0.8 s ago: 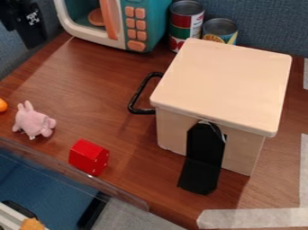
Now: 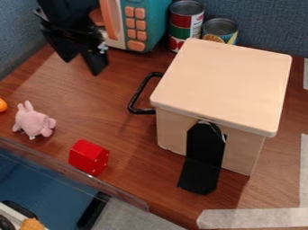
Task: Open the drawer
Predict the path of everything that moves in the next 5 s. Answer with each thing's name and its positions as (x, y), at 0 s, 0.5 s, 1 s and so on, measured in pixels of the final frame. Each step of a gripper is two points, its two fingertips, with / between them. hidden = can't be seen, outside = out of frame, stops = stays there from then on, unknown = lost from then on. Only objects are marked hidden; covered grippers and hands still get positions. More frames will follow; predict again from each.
wooden drawer with red front and black handle: (212, 104) (212, 104) (212, 104) (212, 104) (212, 104) (208, 103) (180, 97) (167, 94) (157, 92) (151, 91) (148, 90)
black robot gripper: (67, 62)/(96, 75) (86, 72)/(115, 81) (104, 82)/(134, 86) (123, 92)/(153, 92) (133, 101)/(152, 98) (132, 99)/(142, 100) (104, 90)/(113, 92) (93, 86)/(101, 88) (81, 81)/(93, 85) (70, 76)/(90, 82) (69, 57)/(93, 65)

